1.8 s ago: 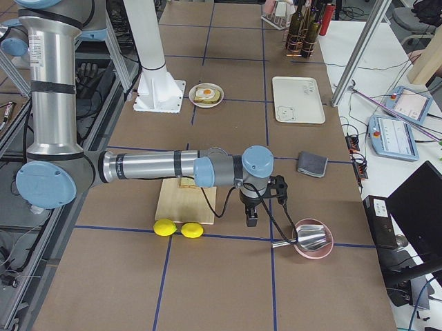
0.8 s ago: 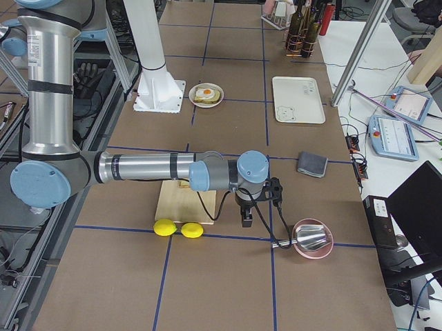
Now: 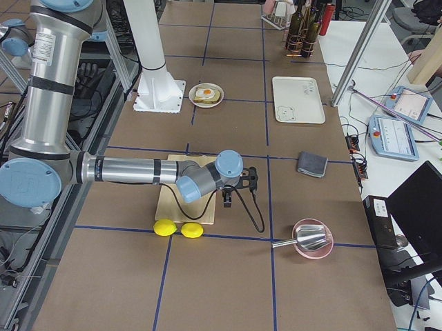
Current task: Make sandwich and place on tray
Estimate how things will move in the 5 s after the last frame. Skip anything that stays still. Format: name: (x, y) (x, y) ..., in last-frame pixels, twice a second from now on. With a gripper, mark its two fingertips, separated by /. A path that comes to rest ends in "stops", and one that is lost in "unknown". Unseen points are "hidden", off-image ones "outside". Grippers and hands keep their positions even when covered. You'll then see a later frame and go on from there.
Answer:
plain bread slice: (191, 177) (191, 177) (191, 177) (191, 177) (191, 177) (191, 177) (191, 177) (191, 177) (194, 170) (202, 148) (210, 126)
robot's right gripper: (226, 180)/(227, 201) (210, 177)/(206, 196) (204, 179)/(199, 196) (199, 175)/(194, 192) (196, 176)/(192, 192) (195, 178)/(191, 192) (194, 181)/(191, 191) (193, 185)/(192, 188) (193, 182)/(192, 184) (196, 168)/(196, 170) (207, 134)/(206, 136)

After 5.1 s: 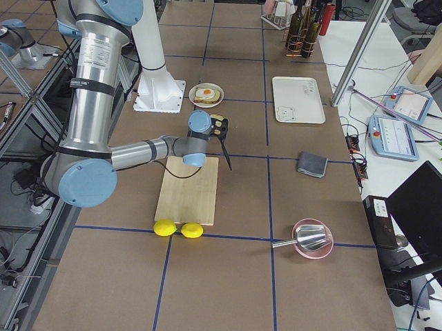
plain bread slice: (211, 123) (211, 105) (210, 90) (208, 90) stops
robot's left gripper: outside outside outside outside outside outside outside outside (252, 2)/(247, 5) (249, 20)/(245, 21) (235, 40)/(233, 41)
robot's right gripper: (207, 130)/(207, 131) (209, 101)/(209, 102) (205, 92)/(204, 93) (201, 92)/(200, 94) (202, 93)/(201, 95) (203, 94)/(203, 95) (203, 95)/(203, 96) (204, 92)/(202, 98) (209, 87)/(204, 102) (220, 99)/(214, 114) (226, 112)/(219, 128)

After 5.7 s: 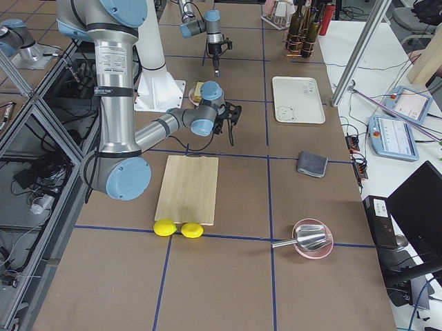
plain bread slice: (207, 91) (207, 91) (207, 91) (207, 91) (207, 91) (207, 91) (207, 91) (211, 89) (232, 87) (262, 85) (287, 86)
white plate with egg toast: (207, 95) (207, 95) (207, 95) (207, 95) (207, 95) (207, 95) (207, 95) (211, 93) (231, 92) (261, 91) (286, 92)
robot's left gripper: (217, 74)/(217, 76) (213, 80)/(213, 81) (210, 81)/(210, 83) (208, 83)/(208, 85) (207, 85)/(207, 86) (205, 86)/(205, 87) (204, 86)/(204, 87) (203, 86)/(204, 86) (217, 82)/(218, 82) (247, 84)/(247, 84) (275, 87)/(276, 87)

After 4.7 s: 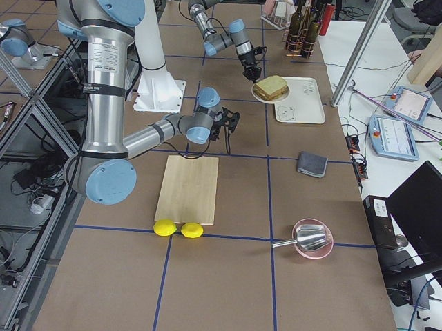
plain bread slice: (271, 85) (294, 87) (295, 90) (294, 93) stops
white plate with egg toast: (271, 90) (293, 92) (295, 95) (294, 98) stops
robot's left gripper: (257, 86)/(258, 86) (279, 88)/(280, 88) (281, 91)/(282, 91) (279, 93)/(279, 93) (278, 93)/(280, 93) (277, 90)/(279, 90) (271, 75)/(273, 74) (261, 52)/(263, 52) (260, 26)/(259, 27) outside/(261, 2) outside
robot's right gripper: (224, 122)/(218, 138) (225, 122)/(218, 138) (225, 122)/(218, 138) (225, 122)/(218, 137) (225, 122)/(219, 137) (225, 122)/(219, 137) (226, 122)/(219, 137) (235, 132)/(229, 150) (244, 166)/(240, 187) (250, 191)/(252, 213) (254, 190)/(255, 213)

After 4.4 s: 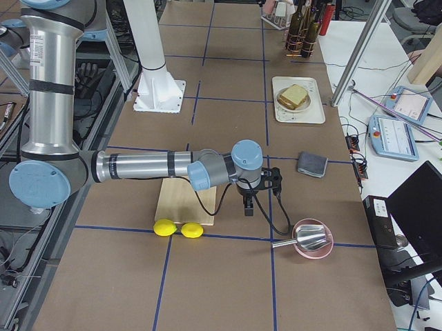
robot's left gripper: (262, 6)/(260, 8) outside outside outside stops

